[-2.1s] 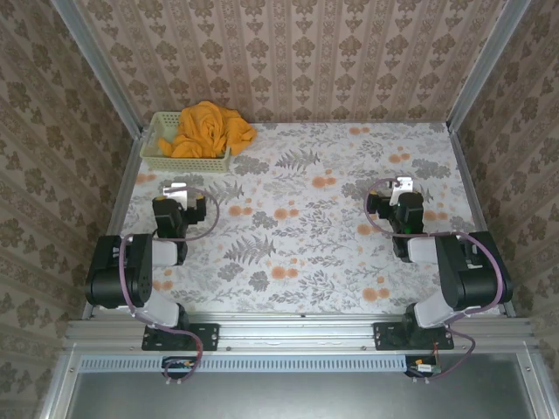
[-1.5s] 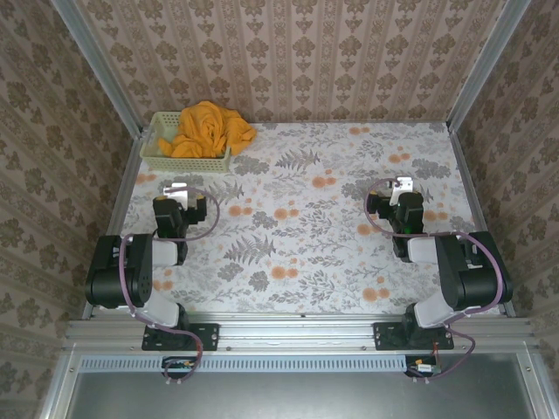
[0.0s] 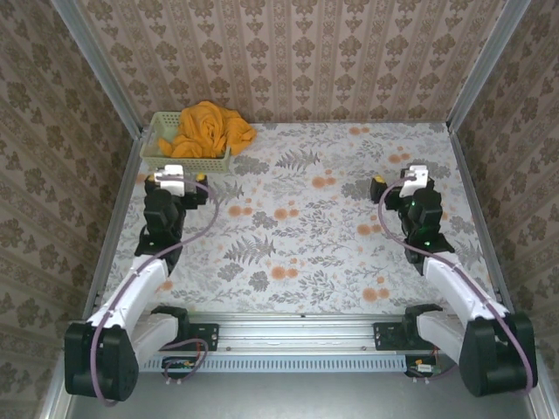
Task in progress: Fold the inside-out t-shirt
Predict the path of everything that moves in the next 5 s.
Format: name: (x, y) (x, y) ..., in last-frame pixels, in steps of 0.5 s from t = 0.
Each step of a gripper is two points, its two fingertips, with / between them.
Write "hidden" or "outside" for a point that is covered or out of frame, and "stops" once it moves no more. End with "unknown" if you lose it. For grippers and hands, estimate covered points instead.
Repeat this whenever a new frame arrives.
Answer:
orange t-shirt: (207, 132) (207, 132) (207, 132) (207, 130) (208, 129) (202, 109) (223, 73) (312, 148) (308, 205) (304, 206) (313, 207)
light green plastic basket: (186, 141) (186, 141) (186, 141) (187, 141) (189, 141) (185, 141) (175, 143) stops
robot's left gripper: (162, 174)/(197, 175) (141, 178)/(170, 161) (170, 159)/(195, 143) (195, 136)/(218, 124) (210, 127)/(216, 124) (186, 92)/(187, 91) (212, 26)/(214, 26) (315, 117)/(316, 118) (274, 178)/(296, 175) (269, 210)/(287, 208) (271, 200)/(271, 200)
robot's right gripper: (379, 177)/(413, 176) (399, 157)/(430, 165) (375, 175)/(403, 183) (342, 190)/(371, 193) (333, 192)/(362, 192) (339, 188)/(369, 188) (346, 189)/(377, 191) (363, 192)/(396, 196) (353, 203)/(385, 208) (316, 212)/(342, 213) (327, 207)/(331, 207)

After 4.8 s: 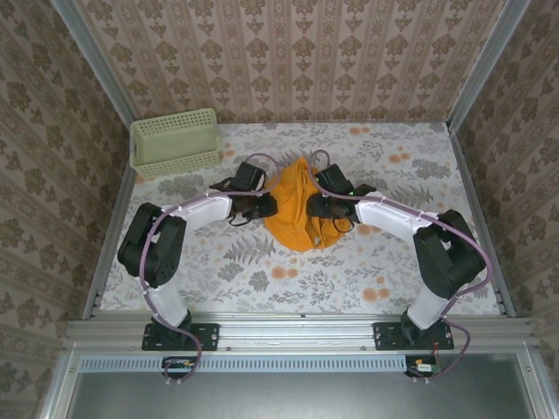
orange t-shirt: (304, 206) (327, 209) (344, 216) (351, 217) (351, 212) (334, 200) (321, 199) (315, 201) (313, 199) (313, 197) (322, 172)
robot's left gripper: (270, 210)/(275, 209) (252, 179)/(252, 179) (237, 152)/(238, 152) (316, 224)/(334, 235) (320, 231)/(323, 232) (269, 121)/(269, 121) (269, 185)/(270, 185) (252, 172)/(266, 173) (250, 220)/(272, 224) (260, 217)/(261, 217) (235, 148)/(235, 148)
robot's right gripper: (314, 207)/(327, 207) (354, 186)/(356, 186) (374, 175)/(375, 175) (362, 172)/(364, 172) (373, 168)/(375, 168) (402, 145)/(404, 145) (384, 186)/(385, 186) (369, 173)/(383, 176) (365, 213)/(384, 217) (355, 193)/(364, 195) (416, 151)/(416, 152)

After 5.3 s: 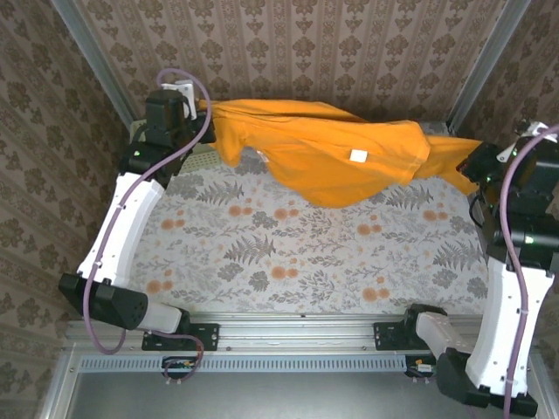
orange t-shirt: (332, 149) (339, 164) (343, 146) (335, 163) (326, 181) (325, 182) (320, 188) (312, 199) (304, 198) (306, 178) (313, 156)
robot's left gripper: (206, 117)/(206, 117) (231, 119)/(231, 119) (269, 71)/(270, 71) (233, 147)/(254, 146) (310, 219)/(333, 229) (331, 238)/(349, 247) (283, 217)/(283, 217) (240, 219)/(240, 219) (232, 214)/(232, 214) (203, 124)/(203, 124) (199, 127)/(199, 127)
robot's right gripper: (483, 147)/(484, 148) (448, 167)/(448, 168) (488, 118)/(489, 119) (368, 226)/(369, 227) (376, 225)/(377, 225) (378, 223)/(379, 224) (370, 230)/(371, 230) (358, 237)/(374, 241) (360, 244)/(362, 244) (414, 141)/(415, 141) (422, 153)/(423, 153)

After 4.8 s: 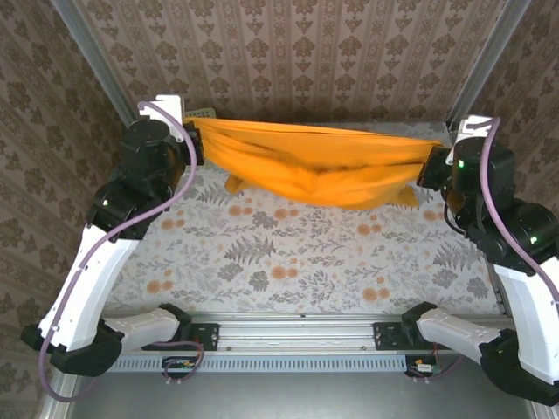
orange t-shirt: (316, 163) (308, 144) (300, 125) (299, 146) (310, 203) (313, 208) stops
robot's left gripper: (186, 122)/(186, 122) (225, 126)/(225, 126) (184, 33)/(184, 33) (205, 124)/(205, 124) (237, 239)/(237, 239) (237, 255)/(238, 255) (262, 244)/(289, 261) (302, 246)/(317, 269) (306, 255)/(309, 259) (308, 246)/(308, 246) (307, 212)/(307, 212)
robot's right gripper: (439, 149)/(440, 149) (398, 141)/(399, 141) (429, 20)/(430, 20) (399, 115)/(400, 115) (400, 246)/(401, 246) (397, 257)/(402, 261) (398, 242)/(416, 255) (398, 241)/(416, 255) (396, 243)/(415, 257) (395, 243)/(414, 257) (322, 259)/(341, 256)

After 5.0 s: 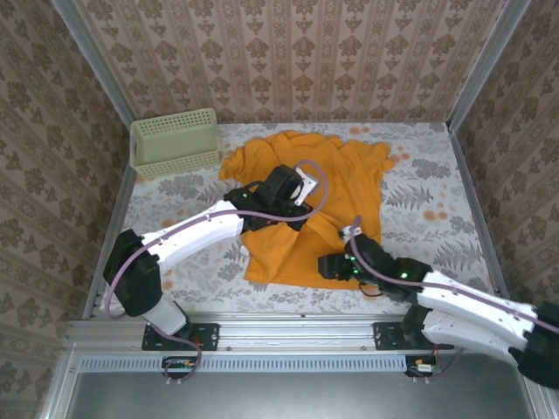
orange t-shirt: (313, 207) (313, 205) (314, 203) (317, 201) (316, 197) (309, 192) (306, 193) (302, 194) (302, 206) (302, 226) (304, 234)
robot's left gripper: (307, 211)/(307, 211) (308, 198)/(308, 198) (303, 191)/(303, 191) (299, 184)/(299, 184) (303, 151)/(303, 151) (318, 146)/(318, 146) (318, 140)/(318, 140) (257, 113)/(257, 113) (247, 146)/(247, 146) (257, 168)/(261, 169) (270, 194)/(290, 201)
robot's right gripper: (321, 260)/(340, 257) (301, 259)/(318, 254) (294, 237)/(312, 232) (303, 206)/(323, 204) (299, 188)/(323, 189) (301, 178)/(328, 182) (307, 174)/(323, 175) (318, 203)/(319, 203) (309, 213)/(310, 213) (315, 224)/(316, 224) (317, 227)/(322, 227)

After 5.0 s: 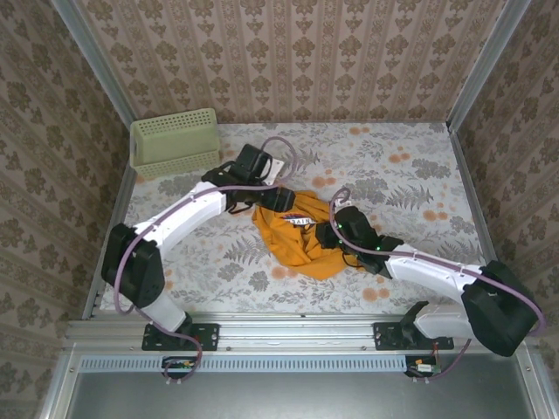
robot's left gripper: (270, 194)/(289, 201) (290, 210)/(291, 210) (270, 191)/(270, 191) (253, 194)/(264, 196) (246, 210)/(267, 212) (262, 208)/(271, 208) (253, 190)/(253, 190) (252, 199)/(270, 200) (286, 216)/(302, 223) (289, 228)/(289, 228) (289, 226)/(289, 226)
robot's right gripper: (318, 227)/(322, 227) (312, 235)/(313, 235) (328, 217)/(328, 217) (343, 244)/(350, 244) (316, 221)/(342, 215) (309, 229)/(317, 225) (331, 217)/(332, 217) (340, 242)/(341, 242) (329, 237)/(330, 236) (326, 231)/(334, 231) (296, 229)/(314, 223)

